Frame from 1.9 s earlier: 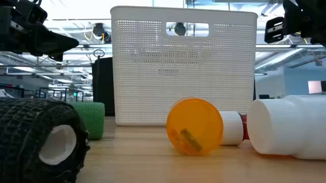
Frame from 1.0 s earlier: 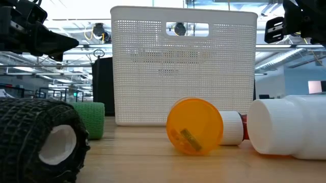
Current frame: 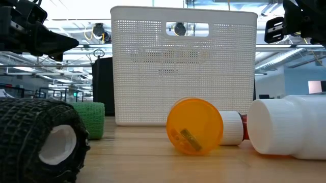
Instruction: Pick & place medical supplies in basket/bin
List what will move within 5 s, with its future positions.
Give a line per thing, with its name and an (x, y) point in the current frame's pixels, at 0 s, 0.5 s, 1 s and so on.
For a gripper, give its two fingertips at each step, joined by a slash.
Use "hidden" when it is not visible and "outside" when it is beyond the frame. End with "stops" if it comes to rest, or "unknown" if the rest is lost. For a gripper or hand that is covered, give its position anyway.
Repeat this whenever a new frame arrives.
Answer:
robot's left gripper: (78, 42)/(76, 41) (78, 42)/(76, 41) (78, 42)/(76, 41) (78, 42)/(76, 41) (78, 42)/(76, 41) (78, 42)/(76, 41) (78, 42)/(76, 41) (77, 37)/(76, 35) stops
robot's right gripper: (293, 19)/(284, 23) (293, 19)/(284, 23) (293, 19)/(284, 23) (293, 19)/(284, 23) (291, 20)/(282, 23) (290, 20)/(281, 23) (290, 19)/(281, 23) (286, 10)/(278, 13) outside outside outside

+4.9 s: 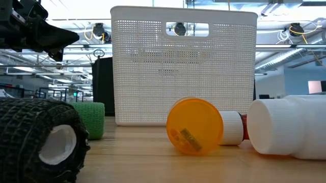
red bottle with white cap: (262, 128) (262, 128) (262, 128) (262, 128) (262, 128) (264, 128) hidden hidden hidden (280, 0) hidden
orange pill bottle: (195, 126) (195, 126) (195, 126) (195, 126) (195, 126) (195, 126) (204, 126) (213, 126) (222, 127) (225, 127) (226, 127)
robot's right gripper: outside outside (292, 58)/(258, 65) (293, 77)/(258, 86) (301, 124)/(262, 122) (307, 143)/(267, 136) (295, 149)/(269, 142) (276, 79)/(253, 82) outside outside outside

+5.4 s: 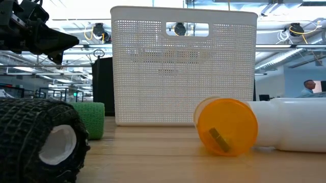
red bottle with white cap: hidden (182, 57) (176, 83) (172, 105) (172, 111) stops
robot's right gripper: outside (174, 50)/(173, 48) (172, 90)/(170, 89) (174, 114)/(172, 112) (180, 111)/(177, 107) (183, 49)/(183, 48) (237, 28)/(237, 29) (259, 74)/(259, 74) (247, 76)/(247, 76) (252, 72)/(252, 72) (249, 61)/(249, 61)

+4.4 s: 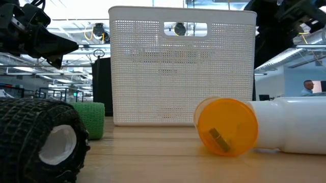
red bottle with white cap: (171, 111) (170, 111) (169, 111) (167, 111) (165, 111) stops
white mesh basket: (182, 67) (180, 68) (178, 68) (176, 69) (168, 68) stops
robot's left gripper: (78, 45)/(76, 44) (78, 45)/(76, 44) (78, 46)/(76, 44) (78, 46)/(76, 44) (78, 46)/(76, 44) (78, 46)/(76, 44) (78, 48)/(76, 46) (78, 49)/(76, 47) (78, 50)/(77, 49) (88, 7)/(88, 7) outside
robot's right gripper: (250, 73)/(250, 73) (251, 62)/(251, 62) (246, 69)/(246, 69) (268, 80)/(268, 80) (231, 69)/(231, 69) (247, 80)/(247, 80) (258, 19)/(258, 19) (266, 12)/(266, 12) (256, 34)/(256, 34) (250, 37)/(250, 37) (250, 37)/(250, 37)

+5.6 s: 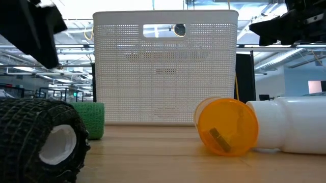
green bandage roll: (56, 121) (56, 121) (56, 121) (63, 82) hidden hidden hidden (157, 4) (172, 49) (176, 78) (177, 100)
robot's left gripper: (62, 63)/(43, 46) (81, 88)/(67, 66) (67, 135)/(37, 146) (66, 95)/(54, 93) outside outside outside outside (187, 52)/(187, 51) (188, 94)/(189, 94) (184, 108)/(184, 107)
robot's right gripper: (249, 33)/(249, 33) (249, 33)/(249, 33) (249, 35)/(249, 35) (249, 35)/(249, 35) (249, 35)/(249, 35) (249, 33)/(249, 33) (249, 26)/(249, 26) (249, 26)/(249, 26) (249, 31)/(249, 31) (249, 35)/(249, 35) (249, 35)/(249, 35)

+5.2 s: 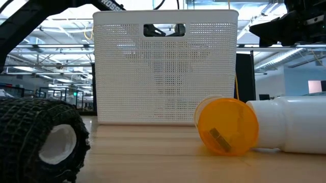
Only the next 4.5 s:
robot's left gripper: (183, 109)/(183, 109) (182, 76)/(185, 72) (133, 22)/(132, 20) (109, 24)/(109, 24) (95, 41)/(95, 41) (93, 33)/(93, 33) (76, 23)/(76, 23) (70, 23)/(70, 23) stops
robot's right gripper: (249, 35)/(249, 35) (249, 33)/(249, 33) (249, 35)/(249, 35) (250, 41)/(250, 41) (250, 39)/(250, 39) (252, 35)/(252, 35) (259, 28)/(259, 28) (259, 25)/(259, 25) outside outside

